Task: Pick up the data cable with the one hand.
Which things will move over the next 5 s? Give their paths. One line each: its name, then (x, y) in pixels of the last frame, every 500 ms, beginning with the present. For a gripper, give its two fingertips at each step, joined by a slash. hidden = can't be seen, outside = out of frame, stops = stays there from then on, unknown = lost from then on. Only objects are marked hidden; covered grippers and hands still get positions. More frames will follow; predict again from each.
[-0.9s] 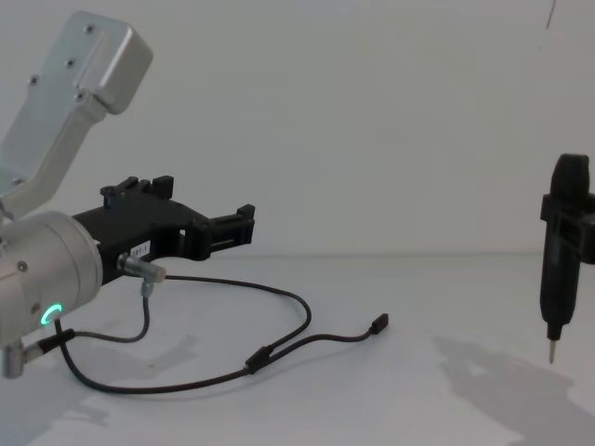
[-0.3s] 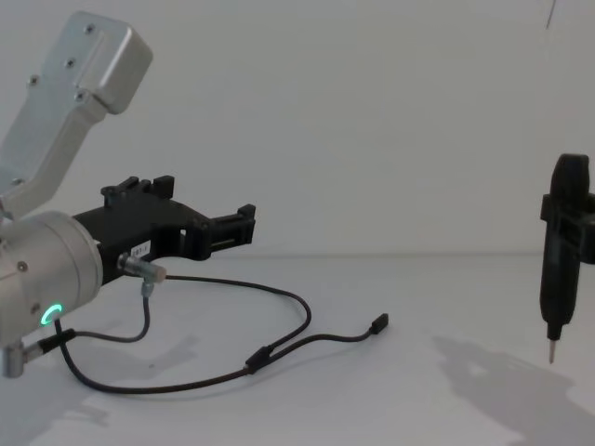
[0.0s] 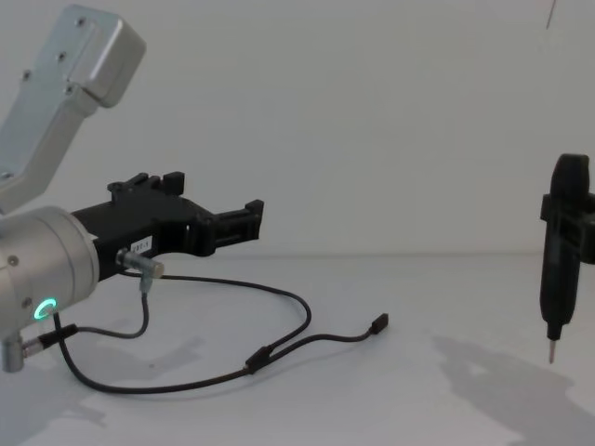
black data cable: (214, 330) (214, 330) (214, 330) (214, 330) (214, 330) (214, 330) (218, 330) (222, 322) (224, 318) stops
black test pen: (562, 251) (562, 251) (562, 251) (562, 251) (562, 251) (562, 251) (562, 251) (562, 251) (548, 235) (524, 209) (491, 182)
left gripper: (255, 219)/(175, 187) (277, 256)/(205, 222) (296, 319)/(233, 277) (321, 355)/(262, 309) (342, 355)/(287, 318) (339, 353)/(308, 333) (338, 344)/(324, 336) (332, 316)/(322, 308) (324, 299)/(314, 290) (316, 292)/(306, 283) (312, 288)/(302, 280)
right gripper: (549, 208)/(580, 206) (549, 208)/(580, 206) (549, 208)/(580, 206) (549, 208)/(580, 206) (549, 208)/(580, 206) (549, 208)/(580, 206) (549, 208)/(580, 206) (549, 208)/(580, 206) (536, 192)/(566, 191) (516, 164)/(543, 166) (487, 135)/(512, 140)

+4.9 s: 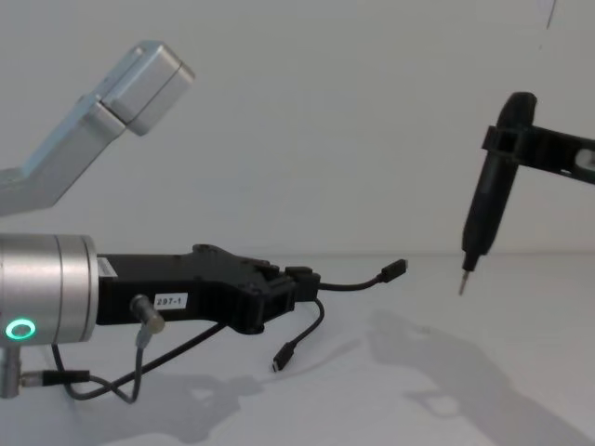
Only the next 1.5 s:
black test pen: (496, 185) (472, 170) (454, 160) (443, 160)
right gripper: (491, 138)/(516, 143) (472, 123)/(495, 128) (455, 112)/(477, 119) (445, 113)/(467, 119)

